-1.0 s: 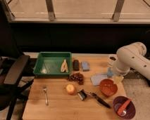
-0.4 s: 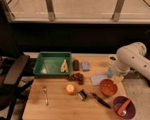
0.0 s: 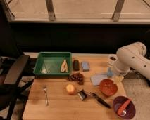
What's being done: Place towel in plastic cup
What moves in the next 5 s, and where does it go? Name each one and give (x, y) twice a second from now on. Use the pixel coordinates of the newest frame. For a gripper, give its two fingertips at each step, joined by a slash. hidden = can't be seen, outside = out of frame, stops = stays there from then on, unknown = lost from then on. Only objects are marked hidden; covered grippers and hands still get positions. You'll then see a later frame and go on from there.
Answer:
robot's right gripper: (115, 85)/(111, 71) (115, 85)/(111, 71) (112, 81)/(107, 68) (98, 76)/(95, 63) (98, 76)/(96, 63) (97, 76)/(100, 65) (99, 78)/(103, 68) (98, 81)/(103, 73) (97, 84)/(101, 75) (95, 85)/(98, 77) (96, 81)/(96, 80)

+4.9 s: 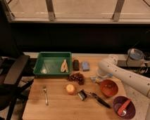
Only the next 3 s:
light blue towel: (98, 79) (98, 75) (102, 64) (112, 59) (117, 63) (115, 67) (113, 70)
robot's right gripper: (96, 82)/(96, 79) (95, 77)/(96, 76) (98, 64)/(98, 63) (110, 58)/(110, 57) (114, 64)/(115, 61) (111, 71)/(114, 61) (111, 74)/(115, 63)

